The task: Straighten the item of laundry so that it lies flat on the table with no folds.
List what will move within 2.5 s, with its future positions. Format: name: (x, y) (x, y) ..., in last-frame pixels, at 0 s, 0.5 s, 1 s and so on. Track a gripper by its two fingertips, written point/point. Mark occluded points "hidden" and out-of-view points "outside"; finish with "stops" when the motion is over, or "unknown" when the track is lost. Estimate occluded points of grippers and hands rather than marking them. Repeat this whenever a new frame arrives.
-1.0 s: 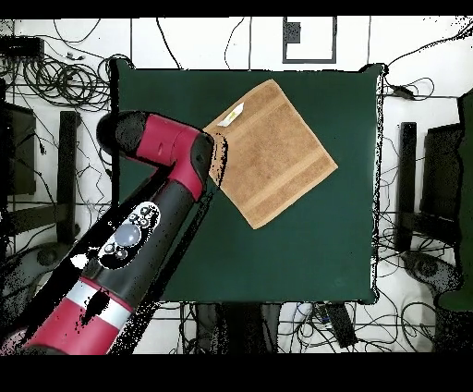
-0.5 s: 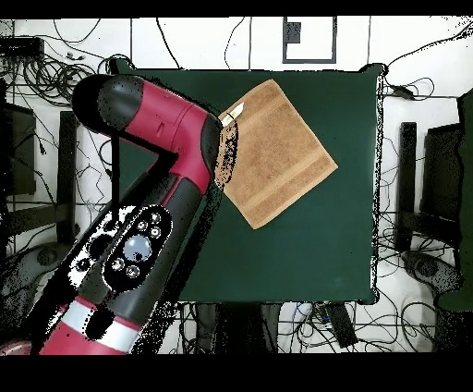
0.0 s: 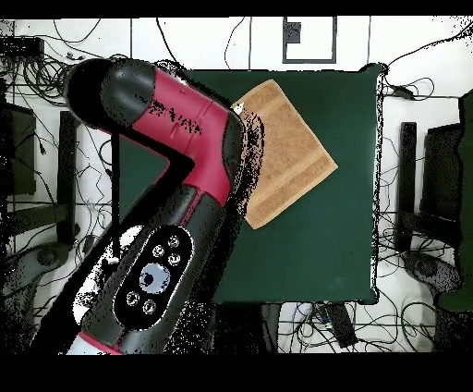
gripper: (171, 105)/(171, 105) (234, 135)/(234, 135) (250, 159)/(250, 159) (251, 152)/(242, 166) (256, 158)/(247, 173) (260, 161)/(252, 176)

